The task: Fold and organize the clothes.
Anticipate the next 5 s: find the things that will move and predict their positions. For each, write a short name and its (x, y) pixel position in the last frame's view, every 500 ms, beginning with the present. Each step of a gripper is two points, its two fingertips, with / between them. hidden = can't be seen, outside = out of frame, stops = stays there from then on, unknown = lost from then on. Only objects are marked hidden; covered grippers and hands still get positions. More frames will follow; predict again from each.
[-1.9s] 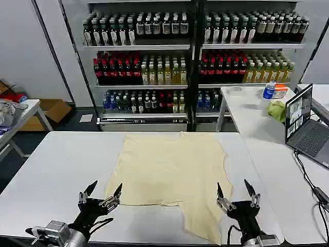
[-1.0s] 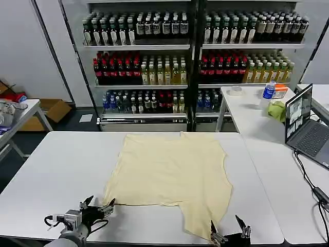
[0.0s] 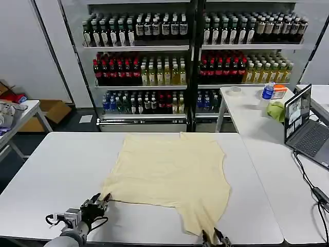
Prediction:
pale yellow T-shirt: (173, 177) (172, 178) (171, 176) (171, 174) (170, 171) (169, 165) stops
robot's left gripper: (105, 201)/(105, 201) (105, 201)/(106, 201) (105, 196)/(105, 196) (105, 189)/(105, 189) (108, 181)/(109, 181) (110, 172)/(110, 172) (110, 172)/(110, 172) (102, 172)/(119, 172) (102, 175)/(119, 175) (104, 175)/(120, 176) (110, 178)/(115, 178)
robot's right gripper: (211, 230)/(211, 230) (214, 226)/(214, 226) (222, 217)/(222, 217) (227, 204)/(227, 204) (224, 184)/(224, 184) (220, 166)/(220, 166) (212, 159)/(212, 159) (203, 164)/(220, 158) (211, 172)/(228, 167) (214, 179)/(231, 176) (211, 182)/(227, 180)

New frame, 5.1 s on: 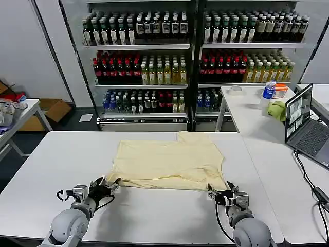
pale yellow T-shirt: (169, 163) (169, 164) (168, 166) (171, 174) (172, 186) (172, 191) stops
robot's left gripper: (112, 179)/(112, 179) (115, 181)/(115, 181) (113, 184)/(113, 184) (113, 192)/(113, 192) (109, 205)/(109, 205) (95, 207)/(114, 211) (91, 193)/(110, 197) (98, 171)/(115, 173) (113, 159)/(128, 161) (117, 156)/(132, 158) (115, 158)/(130, 160)
robot's right gripper: (214, 182)/(224, 180) (219, 183)/(219, 183) (223, 185)/(223, 185) (228, 197)/(228, 197) (233, 213)/(233, 213) (226, 216)/(246, 209) (224, 192)/(244, 186) (210, 162)/(228, 159) (200, 150)/(215, 147) (198, 144)/(212, 142) (198, 145)/(212, 144)

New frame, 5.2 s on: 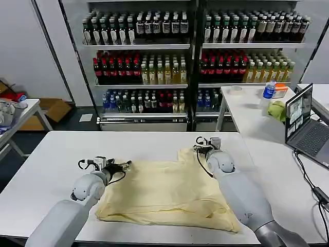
pale yellow T-shirt: (172, 191) (172, 191) (171, 191) (171, 191) (170, 192) (169, 196) (169, 201) (170, 202) stops
robot's left gripper: (120, 161)/(126, 162) (123, 165)/(123, 165) (123, 163)/(123, 163) (121, 160)/(121, 160) (117, 162)/(117, 162) (115, 170)/(115, 170) (114, 181)/(115, 182) (106, 186)/(123, 191) (101, 186)/(119, 188) (102, 196)/(121, 196) (114, 203)/(114, 203)
robot's right gripper: (198, 146)/(210, 145) (203, 149)/(203, 149) (203, 145)/(203, 145) (206, 138)/(206, 138) (216, 144)/(216, 144) (223, 158)/(223, 158) (229, 176)/(229, 176) (218, 189)/(236, 186) (220, 191)/(240, 188) (226, 192)/(246, 190) (227, 191)/(247, 188)

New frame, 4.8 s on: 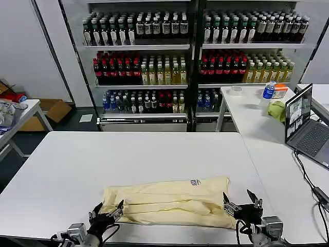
pale yellow T-shirt: (171, 203) (171, 203) (163, 204) (141, 202) (131, 200) (129, 199) (136, 200) (137, 201) stops
robot's left gripper: (111, 201)/(117, 200) (114, 203)/(114, 203) (108, 200)/(109, 200) (79, 190)/(79, 190) (59, 171)/(60, 171) (98, 173)/(99, 173) (130, 181)/(131, 182) (143, 186)/(161, 192) (143, 183)/(162, 189) (106, 179)/(125, 180) (101, 189)/(118, 186)
robot's right gripper: (227, 191)/(247, 189) (227, 190)/(248, 187) (229, 188)/(249, 186) (228, 186)/(248, 184) (227, 186)/(248, 184) stops

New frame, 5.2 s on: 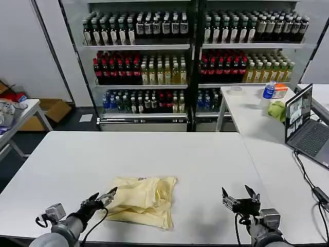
pale yellow T-shirt: (138, 202) (138, 202) (138, 202) (138, 202) (137, 201) (123, 196) (84, 180) (54, 167) (90, 186) (116, 183) (133, 179)
robot's left gripper: (101, 192)/(117, 188) (106, 195)/(120, 189) (111, 193)/(123, 186) (117, 188)/(122, 184) (118, 188)/(118, 187) (111, 182)/(112, 182) (64, 159)/(64, 159) (54, 146)/(54, 146) (113, 177)/(113, 177) (143, 179)/(143, 179) (159, 165)/(174, 172)
robot's right gripper: (226, 186)/(246, 184) (227, 187)/(247, 185) (229, 188)/(249, 186) (231, 188)/(251, 186) (231, 187)/(252, 186) (232, 186)/(253, 185) (229, 183)/(250, 181) (227, 183)/(247, 181) stops

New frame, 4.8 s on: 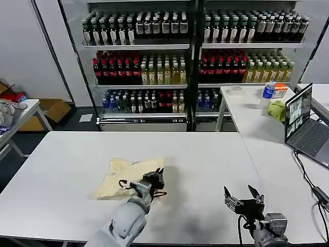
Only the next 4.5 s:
pale yellow T-shirt: (131, 179) (137, 178) (140, 177) (140, 177) (140, 177) (144, 177) (151, 177) (164, 174) (166, 173) (167, 173)
robot's left gripper: (159, 171)/(160, 172) (167, 161)/(183, 166) (131, 156)/(148, 157) (81, 166)/(100, 163) (66, 172)/(87, 168) (65, 173)/(86, 169) (68, 174)/(88, 169) (73, 173)/(93, 170) (74, 173)/(95, 170) (83, 171)/(104, 171)
robot's right gripper: (228, 185)/(249, 184) (228, 181)/(248, 179) (214, 172)/(233, 171) (183, 162)/(199, 163) (169, 168)/(172, 168) (174, 171)/(174, 171) (178, 170)/(178, 170) (188, 168)/(201, 167) (196, 159)/(212, 157) (209, 161)/(229, 158)

